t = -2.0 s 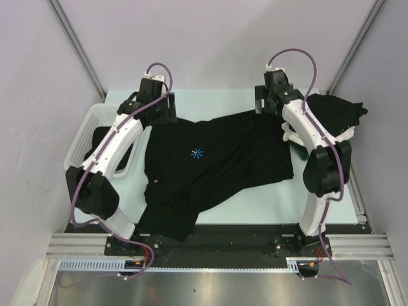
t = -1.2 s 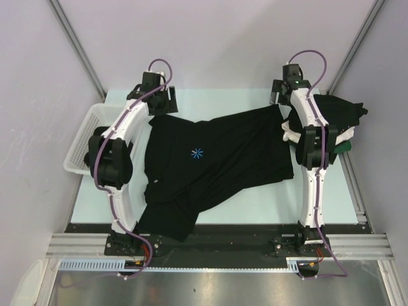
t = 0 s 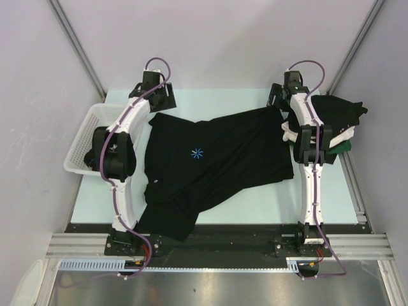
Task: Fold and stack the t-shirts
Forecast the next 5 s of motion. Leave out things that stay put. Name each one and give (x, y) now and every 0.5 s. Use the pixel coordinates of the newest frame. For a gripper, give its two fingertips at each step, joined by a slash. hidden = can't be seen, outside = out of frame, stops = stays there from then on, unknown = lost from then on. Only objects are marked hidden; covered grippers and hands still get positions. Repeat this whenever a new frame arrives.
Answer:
robot's right gripper: (268, 107)/(282, 110) (264, 108)/(274, 110) (267, 110)/(268, 110) (265, 109)/(274, 110) (268, 104)/(278, 105) (271, 107)/(280, 108) (275, 108)/(275, 108) (275, 104)/(275, 104) (274, 99)/(282, 100) (274, 101)/(282, 102) (275, 106)/(277, 106)

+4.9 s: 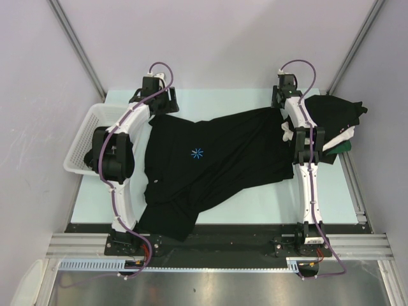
black t-shirt with blue star: (208, 163) (208, 162) (215, 157) (217, 156) (217, 156) (216, 155) (213, 153) (209, 147) (205, 142) (204, 137) (202, 132)
robot's left gripper: (164, 111)/(178, 109) (164, 111)/(178, 109) (165, 112)/(179, 109) (160, 114)/(174, 110) (153, 119)/(165, 114) (160, 122)/(166, 119) (161, 113)/(161, 113) (159, 93)/(159, 93) (156, 81)/(156, 81) (153, 74)/(153, 74) (148, 75)/(148, 75)
robot's right gripper: (274, 106)/(279, 106) (275, 105)/(275, 105) (278, 92)/(278, 92) (281, 91)/(281, 91) (280, 96)/(280, 96) (279, 97)/(279, 97) (279, 96)/(279, 96) (276, 91)/(276, 91) (279, 83)/(279, 83) (280, 80)/(280, 80) (278, 78)/(278, 78)

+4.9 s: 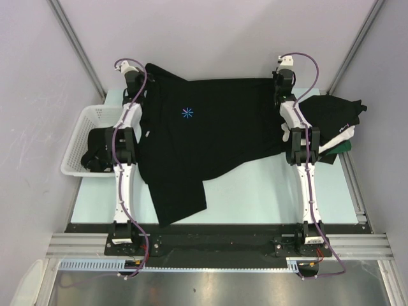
robot's left gripper: (150, 75)/(150, 75) (143, 76)/(143, 76) (142, 77)/(142, 76) (140, 81)/(144, 79) (148, 72)/(153, 69) (160, 78)/(166, 74) (171, 90)/(178, 86) (172, 92)/(179, 89) (176, 94)/(184, 90) (179, 94)/(188, 90) (181, 92)/(189, 88)
robot's right gripper: (279, 78)/(279, 78) (274, 76)/(274, 76) (272, 76)/(272, 76) (269, 77)/(279, 77) (260, 84)/(272, 83) (261, 90)/(275, 88) (258, 110)/(273, 107) (259, 125)/(275, 122) (270, 132)/(285, 130) (272, 132)/(281, 132) (272, 131)/(277, 131)

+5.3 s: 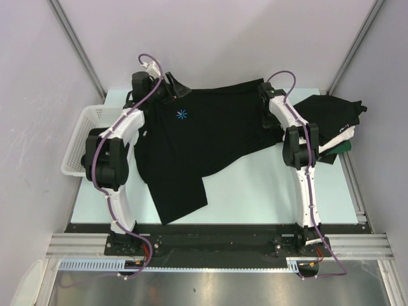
robot's left gripper: (182, 93)/(190, 90) (183, 97)/(192, 93) (174, 126)/(185, 121) (169, 166)/(186, 159) (167, 198)/(186, 190) (157, 215)/(177, 207) (156, 217)/(176, 210) (159, 215)/(178, 209) (163, 213)/(178, 209) (166, 213)/(176, 211) (161, 218)/(170, 216)

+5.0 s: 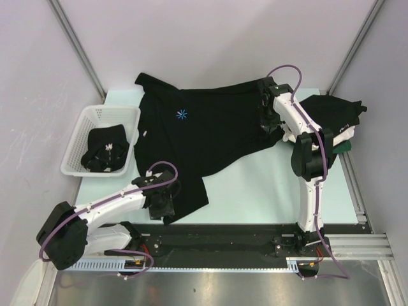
black t-shirt with blue star: (199, 135) (199, 134) (199, 133) (199, 128) (199, 123) (200, 120) (201, 117) stops
robot's left gripper: (161, 218)/(170, 216) (168, 217)/(169, 216) (167, 210)/(167, 210) (158, 183)/(158, 183) (145, 148)/(145, 148) (141, 128)/(141, 128) (140, 118)/(140, 118) (138, 109)/(138, 109) (133, 109)/(133, 109) stops
robot's right gripper: (269, 132)/(269, 132) (270, 132)/(270, 132) (271, 130)/(271, 130) (276, 120)/(276, 120) (279, 109)/(279, 109) (282, 103)/(282, 103) (283, 105)/(283, 105) (281, 98)/(281, 98) stops

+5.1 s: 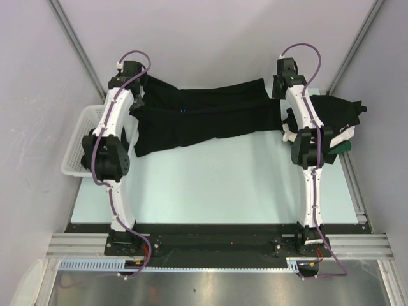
robot's left gripper: (130, 109)/(130, 109) (125, 110)/(125, 110) (126, 110)/(126, 110) (126, 110)/(129, 109) (127, 110)/(134, 108) (123, 107)/(134, 105) (136, 117)/(145, 116) (144, 123)/(144, 123) (140, 129)/(140, 129) (133, 130)/(133, 130) (135, 126)/(142, 124)
robot's right gripper: (279, 98)/(279, 98) (281, 98)/(281, 98) (280, 98)/(280, 98) (275, 99)/(279, 99) (272, 99)/(278, 100) (268, 100)/(273, 101) (259, 105)/(264, 105) (263, 105)/(268, 105) (268, 104)/(273, 104) stops

